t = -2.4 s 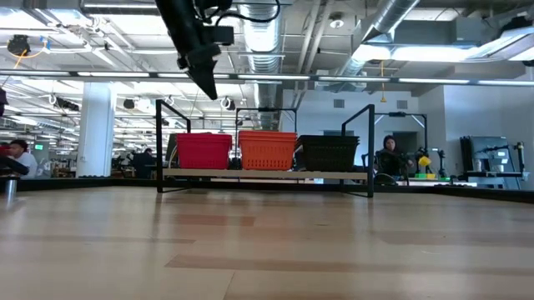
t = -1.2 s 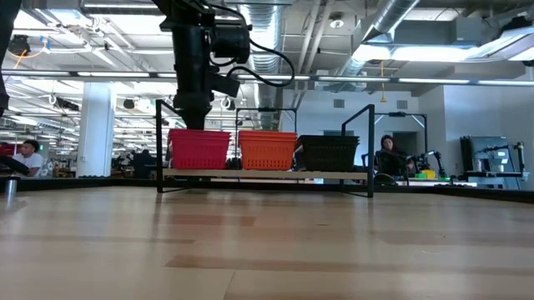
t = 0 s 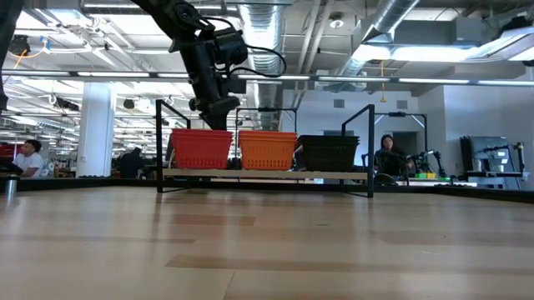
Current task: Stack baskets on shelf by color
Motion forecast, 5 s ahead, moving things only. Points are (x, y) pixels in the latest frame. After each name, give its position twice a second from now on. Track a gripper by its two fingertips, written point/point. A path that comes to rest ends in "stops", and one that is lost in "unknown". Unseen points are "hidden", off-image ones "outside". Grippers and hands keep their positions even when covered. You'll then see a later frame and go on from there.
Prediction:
left gripper: (222, 143)/(225, 142) (219, 142)/(224, 142) (200, 89)/(204, 88) (140, 59)/(144, 56) (124, 50)/(128, 47) (127, 52)/(131, 49) (126, 52)/(130, 49) (125, 52)/(129, 50) (123, 52)/(127, 50) (116, 52)/(119, 49) (108, 52)/(112, 48)
right gripper: outside outside outside outside (340, 29)/(335, 26) (333, 62)/(328, 60) (322, 118)/(317, 116) (319, 143)/(314, 141) (320, 146)/(316, 145) outside outside

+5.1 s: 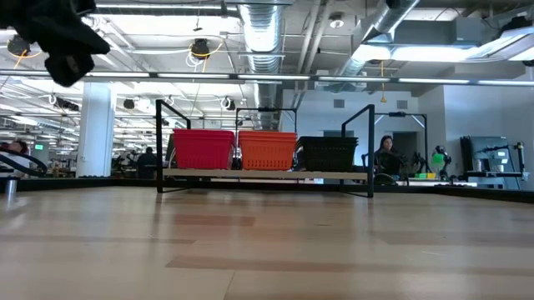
left gripper: (107, 52)/(110, 48) (105, 66)/(107, 61) (102, 79)/(105, 74) (100, 92)/(102, 87) (102, 98)/(105, 93) (108, 94)/(111, 89) (114, 87)/(116, 82) (118, 87)/(121, 82) (129, 84)/(131, 80) (130, 80)/(132, 76) (134, 85)/(135, 81)
right gripper: outside outside outside (375, 1)/(373, 0) outside (464, 2)/(464, 0) (461, 2)/(460, 0) (452, 10)/(452, 6) (440, 13)/(440, 8) (436, 15)/(436, 10) (430, 24)/(430, 19)

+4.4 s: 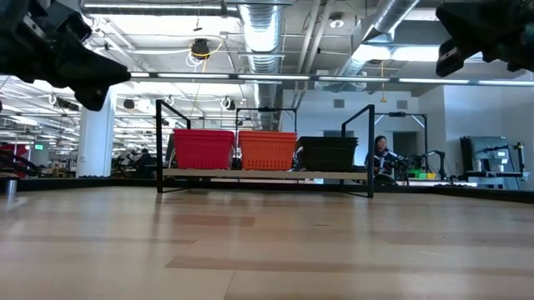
left gripper: (129, 79)/(131, 75) (133, 85)/(135, 81) (136, 87)/(137, 82) stops
right gripper: (436, 14)/(436, 9) (432, 17)/(432, 12) (420, 51)/(420, 46) (408, 86)/(408, 81) (410, 103)/(410, 98) stops

